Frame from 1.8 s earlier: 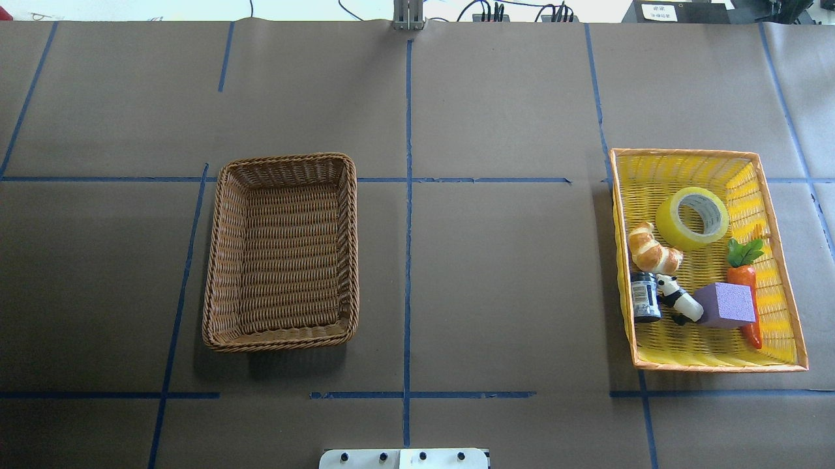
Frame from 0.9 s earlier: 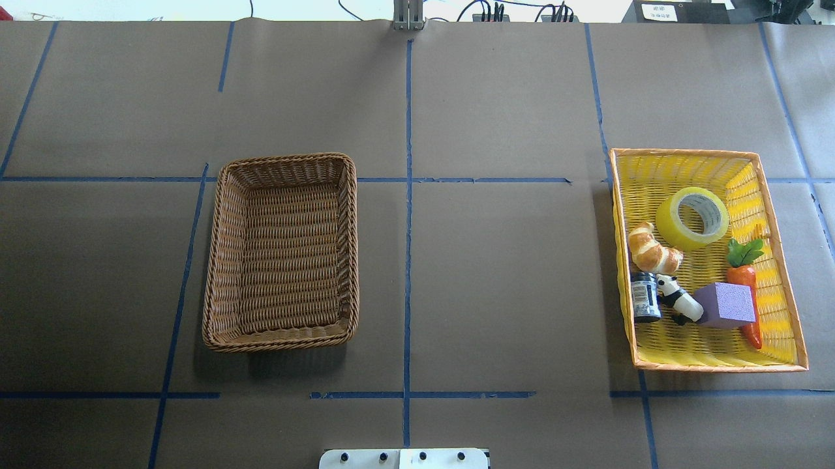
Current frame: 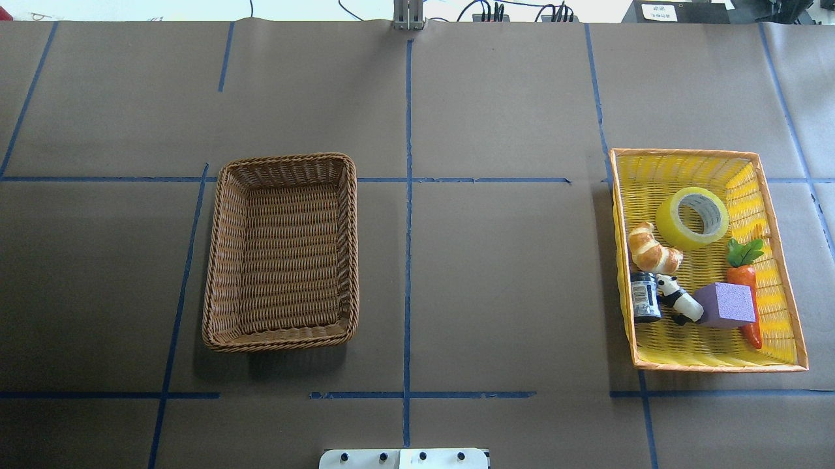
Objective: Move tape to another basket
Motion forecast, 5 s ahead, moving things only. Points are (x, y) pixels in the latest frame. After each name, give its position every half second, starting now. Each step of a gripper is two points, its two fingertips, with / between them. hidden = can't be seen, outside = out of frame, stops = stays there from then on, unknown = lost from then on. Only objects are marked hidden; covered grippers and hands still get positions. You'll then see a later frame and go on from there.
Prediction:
yellow tape roll: (691, 218) (691, 218) (691, 218) (691, 218) (691, 218) (691, 218) (691, 218) (692, 218) (697, 221) (706, 189) (695, 162)
robot's right gripper: outside outside (796, 131)/outside (734, 155)/(781, 157) (705, 187)/(752, 186) (703, 207)/(750, 206) (698, 220)/(744, 218) (700, 227)/(735, 225) (711, 226)/(721, 226) (723, 194)/(732, 195) (716, 173)/(725, 175)

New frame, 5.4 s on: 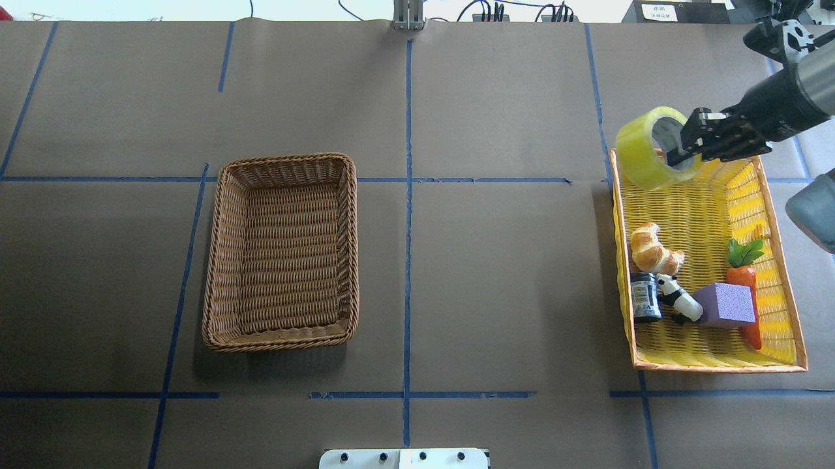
yellow tape roll: (658, 149) (568, 153) (505, 178) (441, 222) (398, 257) (371, 281) (344, 305) (330, 315) (329, 308) (328, 301) (323, 300)
robot's left gripper: outside (88, 198)/(127, 182) (174, 201)/(201, 165) (226, 232)/(233, 183) (280, 251)/(263, 187) (315, 261)/(292, 191) (330, 276)/(308, 207) (336, 287)/(315, 218) (338, 282)/(323, 229) (336, 258)/(336, 258) (331, 262)/(331, 262)
robot's right gripper: (666, 161)/(675, 164) (573, 168)/(581, 173) (512, 194)/(519, 202) (448, 246)/(454, 253) (396, 274)/(403, 281) (375, 296)/(382, 303) (353, 323)/(361, 330) (337, 339)/(345, 346) (334, 337)/(344, 346) (331, 323)/(365, 353) (334, 319)/(369, 352)

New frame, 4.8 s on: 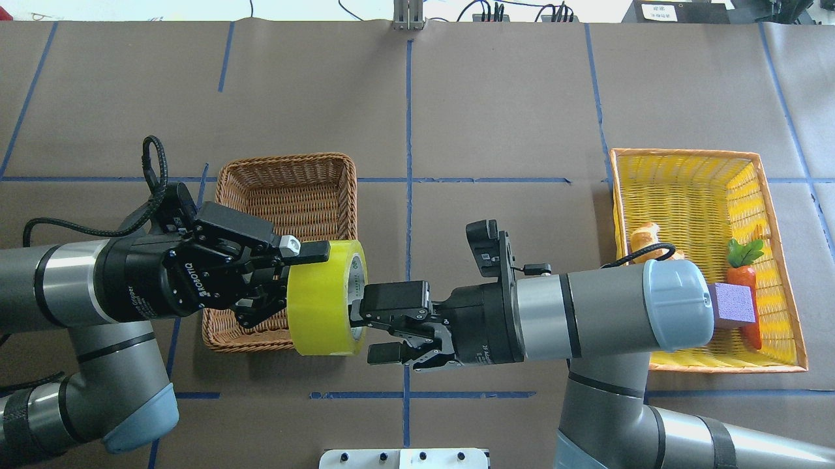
yellow tape roll: (327, 297) (302, 300) (270, 282) (259, 259) (264, 243) (267, 242) (277, 259) (289, 258) stops
robot's left gripper: (334, 260)/(334, 260) (305, 266)/(305, 265) (277, 247)/(277, 247) (276, 231)/(276, 231) (291, 220)/(291, 220) (298, 227)/(299, 227) (308, 254)/(308, 254) (306, 251)/(309, 251) (260, 221)/(305, 223) (163, 166)/(215, 174) (53, 154)/(103, 165)
robot's right gripper: (333, 320)/(368, 352) (338, 311)/(372, 344) (408, 236)/(442, 270) (495, 155)/(534, 179) (574, 133)/(620, 139) (658, 134)/(706, 124) (749, 142)/(796, 127) (803, 148)/outside (820, 153)/outside outside outside

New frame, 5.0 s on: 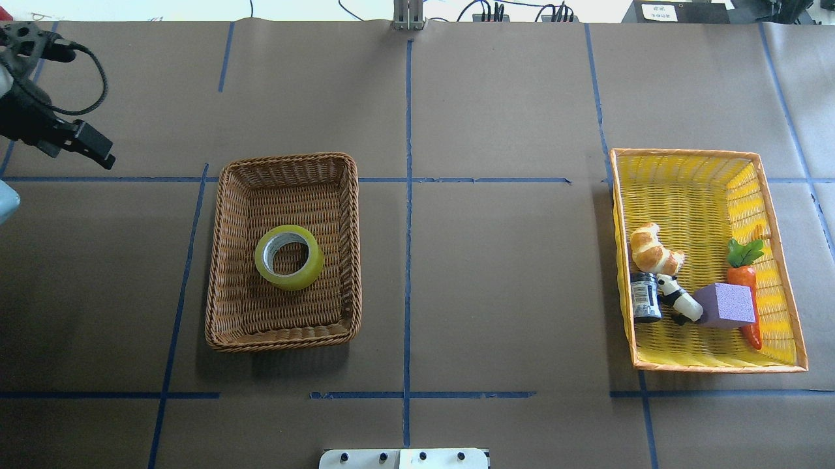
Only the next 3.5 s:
robot's left gripper: (60, 153)/(110, 164) outside/(2, 167) outside outside outside stops

